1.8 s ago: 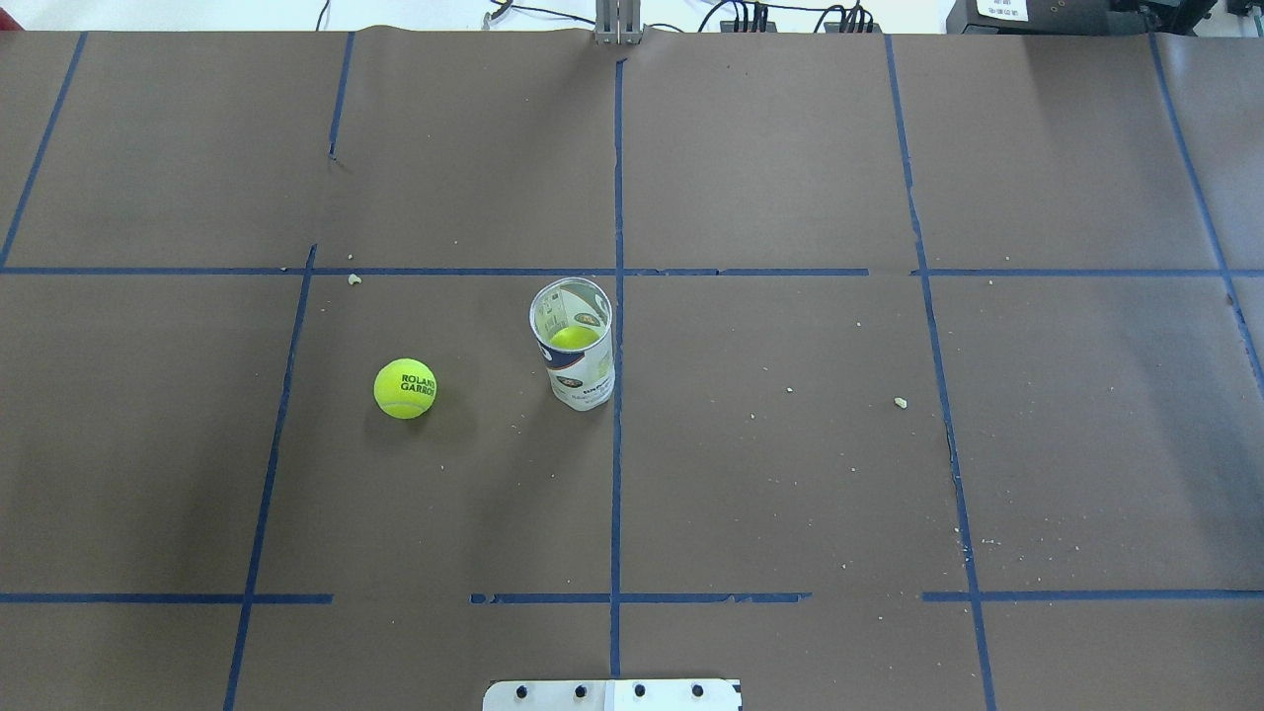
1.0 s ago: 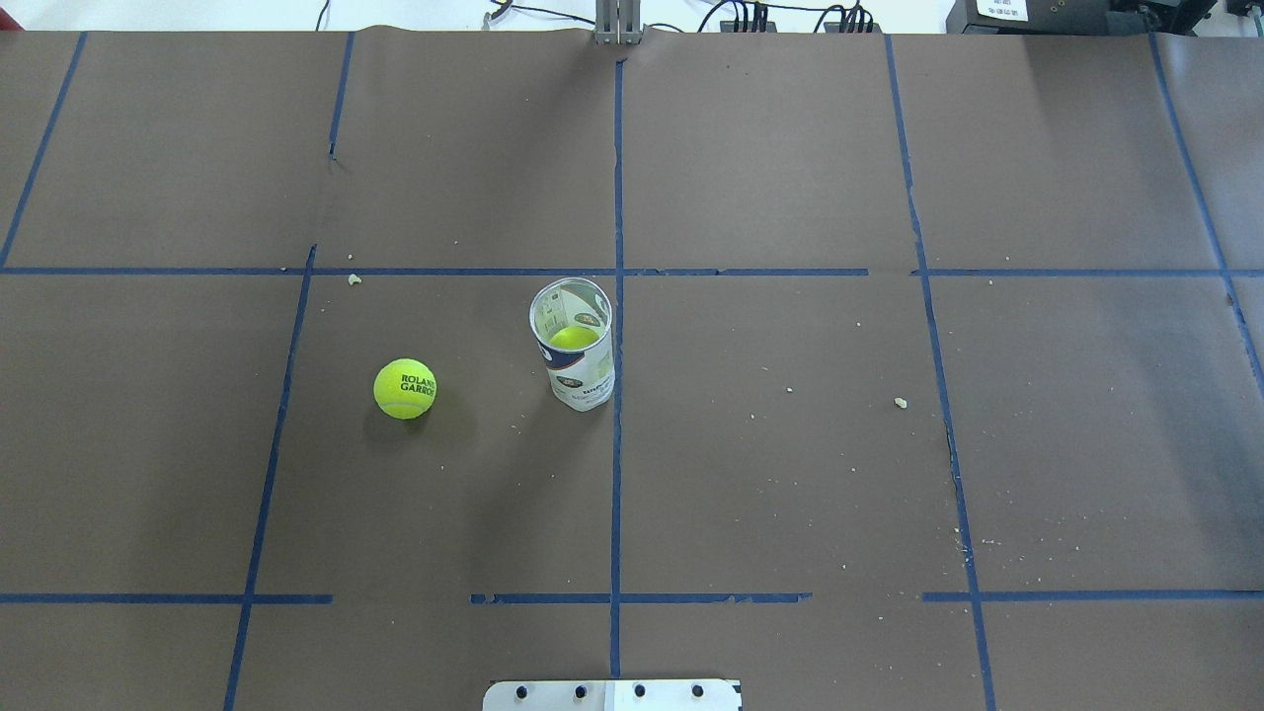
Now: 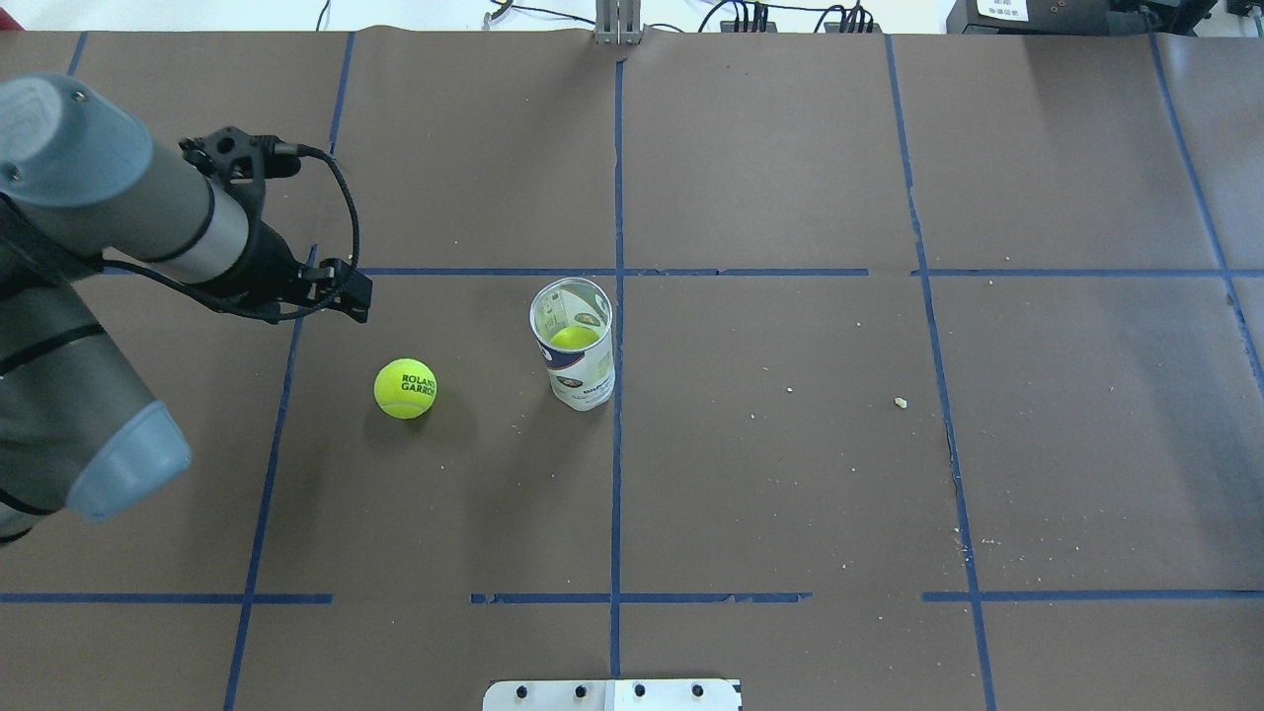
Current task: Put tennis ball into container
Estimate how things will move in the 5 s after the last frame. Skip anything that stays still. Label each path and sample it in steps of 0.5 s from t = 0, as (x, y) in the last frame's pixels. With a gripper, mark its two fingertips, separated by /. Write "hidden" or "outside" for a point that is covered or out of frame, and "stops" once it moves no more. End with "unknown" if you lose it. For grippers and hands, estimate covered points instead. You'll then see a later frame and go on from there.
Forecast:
yellow tennis ball: (405, 389) (405, 389) (405, 389) (405, 389) (405, 389) (402, 380) (350, 307) (367, 252) (493, 276) (557, 302) (562, 306)
robot's left gripper: (278, 314)/(358, 314) (339, 364)/(414, 357) (360, 383)/(434, 377) (362, 388)/(435, 382) (369, 397)/(440, 393) (381, 392)/(432, 389) (319, 309)/(378, 307) (315, 261)/(386, 254) (482, 296)/(551, 285) (527, 316)/(591, 306) (531, 314)/(594, 304)

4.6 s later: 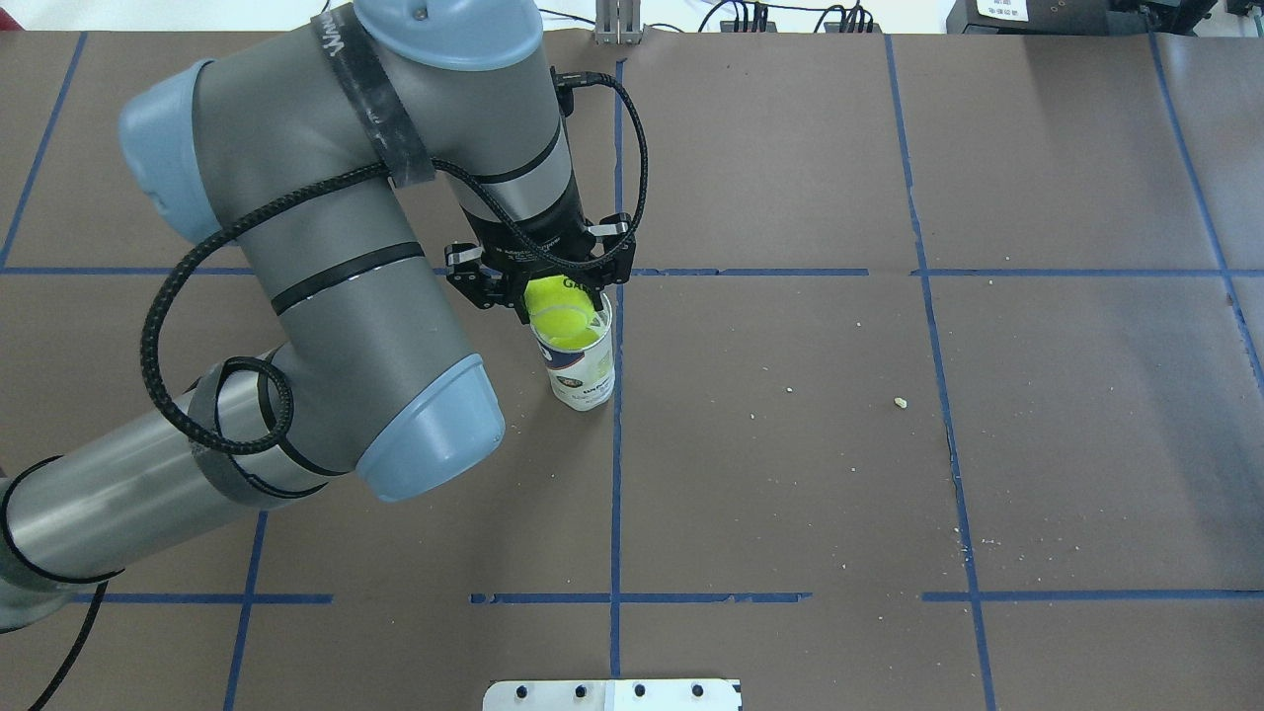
robot's left gripper: (528, 316)/(592, 305) (531, 315)/(594, 304) (510, 314)/(603, 299) (469, 313)/(567, 298) (259, 191)/(351, 208) outside/(47, 147) outside outside stops

